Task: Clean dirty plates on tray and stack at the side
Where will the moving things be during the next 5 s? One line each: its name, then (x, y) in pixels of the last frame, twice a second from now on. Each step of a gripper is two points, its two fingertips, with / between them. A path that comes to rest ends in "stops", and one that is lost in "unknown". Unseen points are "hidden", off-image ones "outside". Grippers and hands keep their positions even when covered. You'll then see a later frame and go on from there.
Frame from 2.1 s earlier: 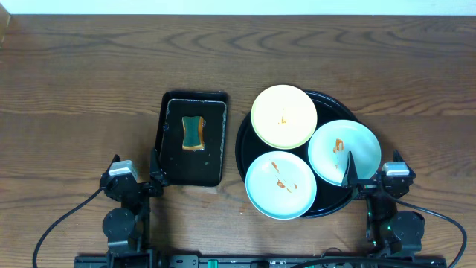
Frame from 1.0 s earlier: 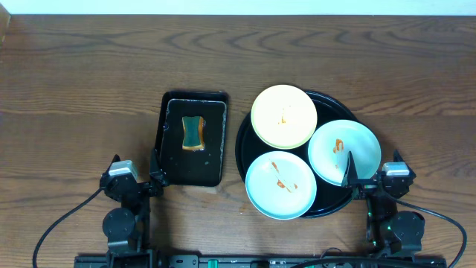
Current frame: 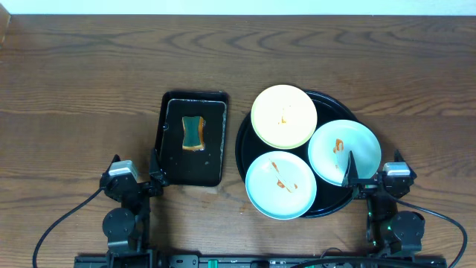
robot's left gripper: (119, 159)/(152, 151) (122, 161)/(153, 152) (120, 154)/(151, 141) (123, 141)/(155, 129) (123, 130)/(158, 116) (156, 113)/(193, 111) (177, 128)/(202, 129) (183, 134)/(198, 135) (190, 134)/(191, 134) stops
robot's right gripper: (351, 152)/(393, 152) (351, 153)/(390, 154) (352, 141)/(393, 144) (349, 134)/(390, 137) (350, 133)/(390, 136) (350, 133)/(390, 136) (350, 134)/(390, 136) (350, 134)/(390, 136) (350, 135)/(390, 138) (363, 137)/(402, 145) (377, 148)/(394, 154)

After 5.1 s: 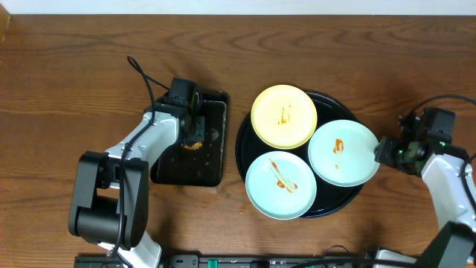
green and orange sponge: (193, 134) (193, 134) (193, 134) (192, 130) (192, 118) (191, 103) (195, 90) (219, 104) (275, 117) (324, 129) (345, 141)
pale green plate: (344, 153) (344, 153) (344, 149) (344, 145) (341, 148) (339, 150) (338, 153) (337, 159) stops
light blue plate: (281, 185) (281, 185) (281, 185) (281, 185) (281, 185) (281, 185) (278, 184) (272, 183) stops
robot's left gripper: (190, 134)/(191, 134) (190, 134)/(191, 134) (190, 134)/(191, 134) (190, 135)/(191, 134) (188, 117)/(190, 117) (189, 103)/(191, 103) (188, 86)/(190, 86) (213, 107)/(215, 107) (265, 101)/(267, 101) (330, 141)/(332, 142) (344, 143)/(346, 143)
robot's right gripper: (376, 150)/(391, 156) (375, 153)/(385, 157) (376, 153)/(379, 155) (376, 153)/(376, 153) (371, 157)/(371, 157) (371, 158)/(371, 158) (371, 159)/(371, 159) (368, 170)/(368, 170) stops

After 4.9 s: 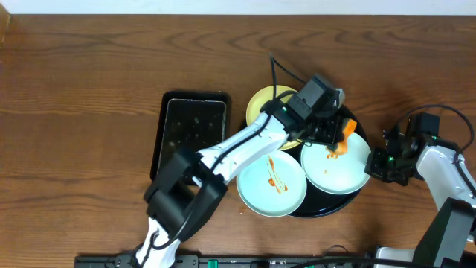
green and orange sponge: (344, 137) (346, 155) (330, 155) (329, 160) (337, 168) (336, 169) (322, 159) (303, 140) (281, 127) (252, 116) (252, 117)
pale green plate: (336, 161) (336, 161) (336, 161) (335, 162) (335, 162) (336, 161) (336, 160) (335, 158) (336, 157) (343, 145) (358, 125)
robot's left gripper: (342, 138)/(343, 138) (347, 157)/(349, 158) (319, 153)/(321, 153) (332, 156)/(334, 156) (344, 171)/(346, 172) (337, 173)/(339, 174) (318, 156)/(319, 156) (306, 147)/(308, 147) (276, 125)/(278, 125) (249, 115)/(251, 115) (249, 116)/(251, 116)
robot's right gripper: (368, 171)/(368, 171) (368, 171)/(368, 171) (367, 171)/(367, 171) (367, 171)/(367, 171) (367, 171)/(367, 171) (368, 171)/(368, 171) (367, 171)/(367, 171) (366, 170)/(366, 170) (369, 167)/(369, 167) (374, 157)/(374, 157) (398, 128)/(398, 128)

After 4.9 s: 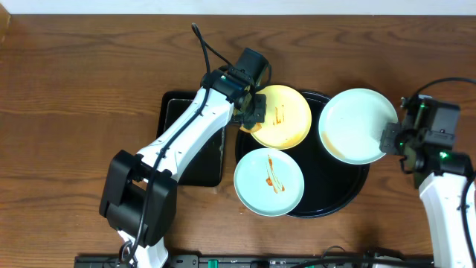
green and orange sponge: (252, 117) (252, 117) (252, 117) (252, 117) (252, 117) (252, 117) (254, 114) (265, 113) (278, 114) (289, 115) (289, 120)
pale green plate: (358, 126) (358, 121) (357, 112) (370, 113) (400, 115) (404, 120) stops
light blue plate: (269, 182) (269, 182) (269, 182) (269, 182) (269, 182) (269, 182) (269, 182) (269, 182) (269, 182) (269, 182) (281, 196)
robot's left gripper: (249, 116)/(251, 116) (249, 116)/(251, 116) (249, 116)/(251, 116) (249, 116)/(251, 116) (249, 116)/(251, 116) (249, 116)/(251, 116) (251, 113)/(252, 113) (255, 106)/(257, 106) (273, 107)/(275, 107) (286, 113)/(288, 113) (287, 118)/(288, 118)
robot's right gripper: (395, 131)/(395, 131) (390, 116)/(390, 116) (386, 106)/(386, 106) (398, 111)/(398, 111) (442, 126)/(442, 126) (439, 130)/(446, 134) (374, 110)/(384, 114) (329, 97)/(342, 96) (313, 117)/(321, 117) (307, 120)/(311, 120) (307, 122)/(307, 122)

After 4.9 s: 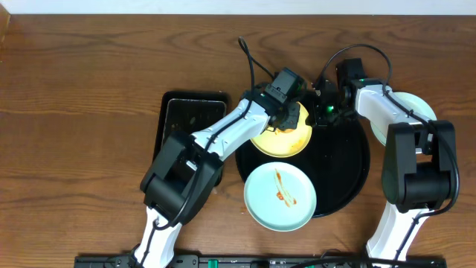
green and orange sponge: (288, 118) (295, 128) (275, 124) (252, 113) (216, 107) (199, 117) (194, 129) (192, 134) stops
yellow plate: (280, 126) (280, 126) (280, 130) (280, 128) (286, 123) (304, 107) (320, 98) (322, 96) (317, 95) (312, 94) (312, 94)
robot's left gripper: (285, 117)/(287, 117) (292, 128)/(293, 128) (270, 121)/(271, 121) (249, 117)/(250, 117) (209, 106)/(211, 106) (194, 119)/(195, 119) (191, 136)/(192, 135) (187, 136)/(188, 136) stops
robot's right gripper: (307, 122)/(307, 122) (307, 123)/(307, 123) (307, 123)/(307, 123) (309, 123)/(309, 123) (313, 120)/(313, 120) (334, 101)/(334, 101) (356, 89)/(356, 89) (368, 86)/(368, 86) (361, 83)/(361, 83) (335, 84)/(335, 84) (338, 82)/(338, 82)

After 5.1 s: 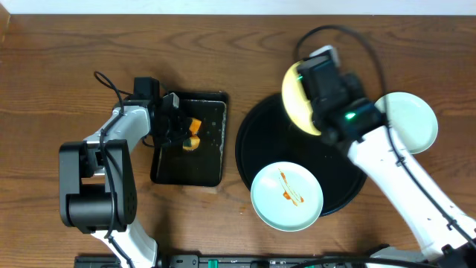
green and orange sponge: (191, 134) (191, 134) (191, 134) (191, 134) (191, 134) (191, 134) (191, 134) (191, 134) (192, 134) (198, 132) (202, 133)
yellow plate: (313, 95) (391, 88) (410, 107) (403, 119) stops
light blue plate: (287, 197) (287, 197) (287, 197) (287, 197) (287, 197) (288, 193) (291, 174) (295, 156) (298, 142) stops
robot's left gripper: (187, 136)/(188, 136) (187, 136)/(188, 136) (187, 136)/(188, 136) (187, 136)/(188, 136) (187, 136)/(188, 136) (187, 136)/(188, 136) (187, 136)/(188, 136) (187, 136)/(188, 136) (188, 136)/(190, 136) (197, 134)/(200, 134) (199, 134)/(201, 134)
robot's right gripper: (346, 82)/(346, 82) (429, 98)/(429, 98) (443, 123)/(443, 123) (431, 127)/(439, 134) (366, 140)/(379, 147) (320, 181)/(332, 184) (317, 194)/(320, 194) (319, 167)/(319, 167) (329, 143)/(329, 143) stops

